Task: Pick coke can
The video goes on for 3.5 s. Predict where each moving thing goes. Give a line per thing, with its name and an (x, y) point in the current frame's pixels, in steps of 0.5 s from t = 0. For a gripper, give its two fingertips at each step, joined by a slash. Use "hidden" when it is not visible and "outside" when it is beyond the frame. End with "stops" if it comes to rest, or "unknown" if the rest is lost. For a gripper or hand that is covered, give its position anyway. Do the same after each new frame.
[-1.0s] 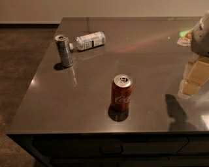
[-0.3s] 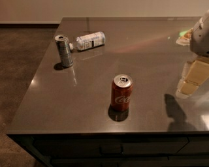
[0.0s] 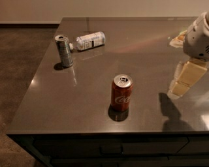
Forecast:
red coke can: (121, 93) (121, 93) (121, 93) (121, 93) (121, 93) (121, 90) (123, 81) (124, 72)
robot gripper: (172, 96)/(171, 44) (156, 101)/(157, 51) (141, 105)/(144, 57) (127, 110)/(131, 62) (119, 108)/(123, 69) (117, 98)/(121, 72) (119, 86)/(122, 64) (120, 77)/(124, 54)

